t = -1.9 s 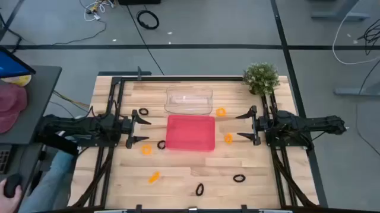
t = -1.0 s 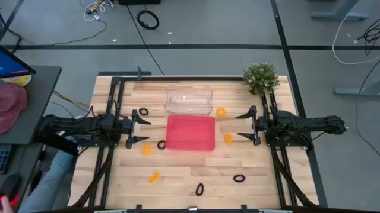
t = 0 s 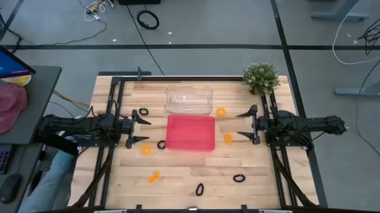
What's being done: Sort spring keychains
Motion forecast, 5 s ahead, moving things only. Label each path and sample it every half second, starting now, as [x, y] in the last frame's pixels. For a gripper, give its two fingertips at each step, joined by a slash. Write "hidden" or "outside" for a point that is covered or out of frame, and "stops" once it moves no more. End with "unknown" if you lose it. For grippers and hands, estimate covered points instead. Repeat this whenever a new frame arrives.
robot's right gripper: [236, 131]/[236, 116] [239, 123]/[243, 107] [278, 110]/[278, 92] [299, 140]/[301, 119] [304, 136]/[303, 113] [281, 132]/[273, 110] [258, 141]/[247, 120] [237, 146]/[229, 124] [225, 150]/[220, 130] [224, 161]/[226, 145] [231, 167]/[237, 152]

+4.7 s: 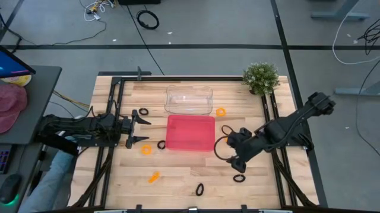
black spring keychain: [239, 178] [239, 178] [239, 178] hidden hidden hidden hidden hidden hidden [217, 157] [196, 135]
robot's right gripper: [227, 162]/[232, 148] [233, 172]/[237, 157] [231, 183]/[233, 166] [229, 188]/[228, 170] [232, 185]/[232, 168] [239, 186]/[239, 171] [239, 186]/[240, 172] [240, 181]/[240, 176] [237, 177]/[237, 176] [220, 159]/[221, 158] [193, 136]/[193, 136]

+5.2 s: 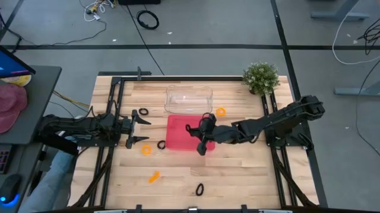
black spring keychain: [188, 128] [188, 127] [189, 125] [189, 139] [191, 142] [192, 145] stops
robot's right gripper: [190, 132]/[190, 131] [190, 130]/[190, 130] [189, 130]/[191, 126] [190, 132]/[193, 125] [189, 145]/[190, 136] [189, 161]/[188, 150] [193, 180]/[191, 168] [187, 188]/[184, 176] [193, 196]/[189, 186] [198, 192]/[195, 183] [201, 189]/[199, 182]

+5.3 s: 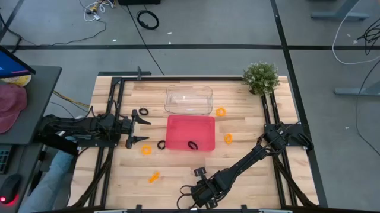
black spring keychain: hidden hidden hidden [179, 141] hidden [187, 133] [184, 137] [181, 143] [179, 146] stops
robot's right gripper: [201, 187]/[201, 186] [187, 176]/[187, 175] [174, 151]/[174, 151] [181, 139]/[182, 138] [184, 134]/[184, 134] [187, 132]/[187, 132] [195, 131]/[195, 129] [194, 135]/[197, 127] [201, 140]/[204, 132] [218, 143]/[223, 137] [228, 139]/[234, 134]

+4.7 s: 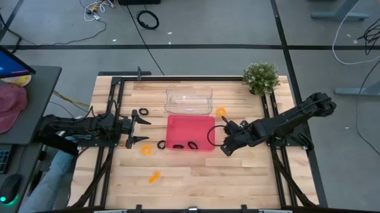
orange spring keychain: hidden hidden hidden hidden hidden hidden hidden [215, 116] [206, 104] [194, 97] [194, 95]
robot's right gripper: [224, 141]/[229, 135] [229, 139]/[235, 134] [225, 137]/[231, 132] [224, 141]/[230, 136] [223, 141]/[227, 139] [227, 140]/[227, 140] [224, 125]/[224, 124] [213, 119]/[213, 119] [204, 108]/[204, 107] [193, 101]/[193, 100] [193, 96]/[194, 96]

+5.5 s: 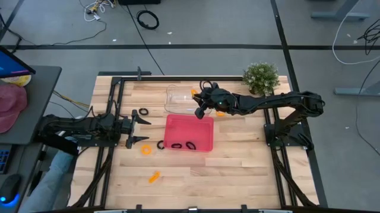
orange spring keychain: [194, 93] [190, 112] stops
robot's right gripper: [193, 98]/[194, 96] [193, 100]/[196, 95] [201, 102]/[204, 98] [216, 109]/[220, 105] [217, 113]/[220, 109] [222, 111]/[226, 108] [222, 116]/[226, 113] [222, 114]/[227, 112] [223, 112]/[226, 111] [227, 112]/[229, 111] [230, 112]/[230, 112]

